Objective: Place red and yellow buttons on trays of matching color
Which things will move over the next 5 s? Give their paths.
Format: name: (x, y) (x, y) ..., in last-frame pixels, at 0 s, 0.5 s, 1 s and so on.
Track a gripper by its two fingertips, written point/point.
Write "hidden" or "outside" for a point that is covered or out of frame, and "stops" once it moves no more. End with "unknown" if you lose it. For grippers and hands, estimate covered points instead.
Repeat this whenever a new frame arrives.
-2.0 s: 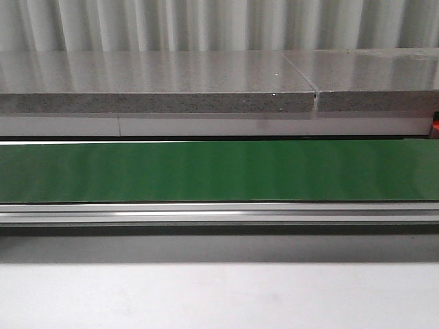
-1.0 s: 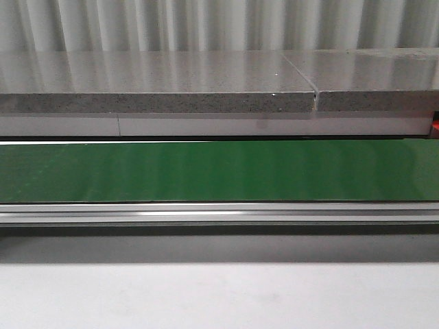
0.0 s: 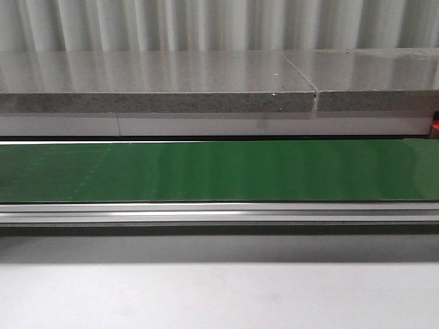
red mushroom push button: hidden hidden hidden (2, 156) (12, 144) (34, 143) (60, 143) (88, 143) (115, 142) (142, 142) (168, 142)

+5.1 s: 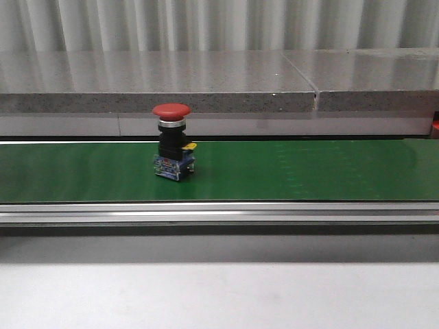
red mushroom push button: (174, 142) (200, 142) (226, 141) (254, 141) (280, 141) (307, 141) (336, 141) (366, 141) (394, 140) (416, 140) hidden
yellow mushroom push button: hidden hidden hidden (1, 158) (8, 145) (26, 143) (53, 142) (82, 142) (109, 142) (135, 141) (161, 141)
robot's right gripper: outside outside outside outside outside outside outside outside outside outside (437, 132)/outside

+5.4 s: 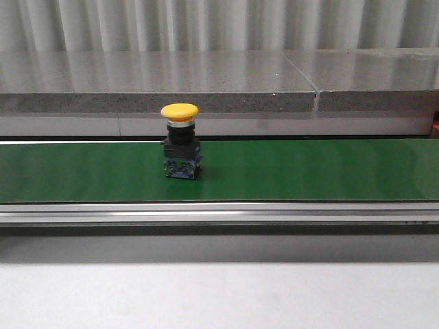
yellow mushroom push button: (181, 141) (210, 141) (239, 141) (267, 140) (294, 140) (322, 140) (350, 140) (377, 138) (397, 132) hidden hidden
robot's right gripper: outside outside outside outside outside outside (411, 125)/outside (375, 123)/(419, 119) (384, 133)/(407, 131) outside outside

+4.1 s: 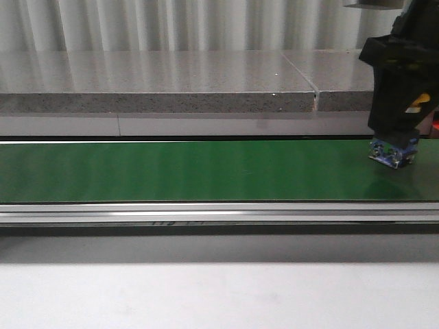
robot's right gripper: (388, 128)/(413, 126) outside outside outside outside outside outside outside outside stops

